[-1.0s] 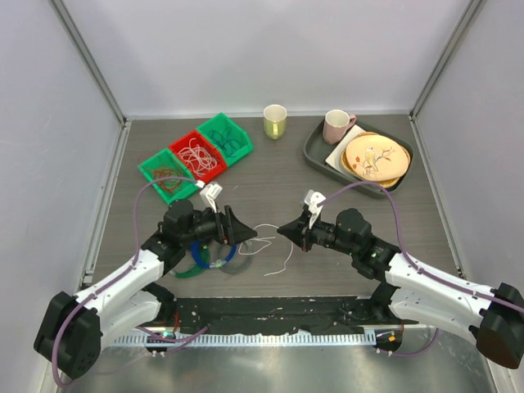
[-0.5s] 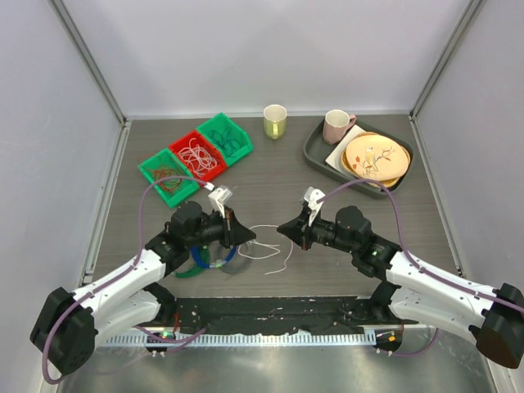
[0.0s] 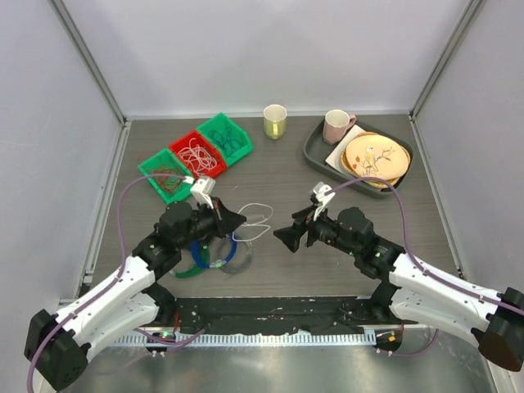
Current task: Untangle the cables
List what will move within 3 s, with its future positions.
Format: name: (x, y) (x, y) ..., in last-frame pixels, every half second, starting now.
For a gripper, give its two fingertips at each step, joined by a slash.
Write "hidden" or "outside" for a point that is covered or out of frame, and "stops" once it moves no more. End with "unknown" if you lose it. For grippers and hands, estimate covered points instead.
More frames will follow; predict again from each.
thin white cable: (254, 222) (221, 177) (197, 147) (198, 154) stops
robot's left gripper: (244, 216)/(245, 217) (216, 175)/(216, 175) (184, 136)/(185, 136) (188, 146)/(188, 146) (190, 152)/(195, 148) (181, 155)/(204, 138) (174, 215)/(198, 199)
robot's right gripper: (275, 231)/(292, 215) (314, 215)/(340, 214) (321, 217)/(348, 219) (322, 218)/(349, 221) (324, 220)/(353, 223) (325, 219)/(353, 222) (333, 214)/(360, 222)

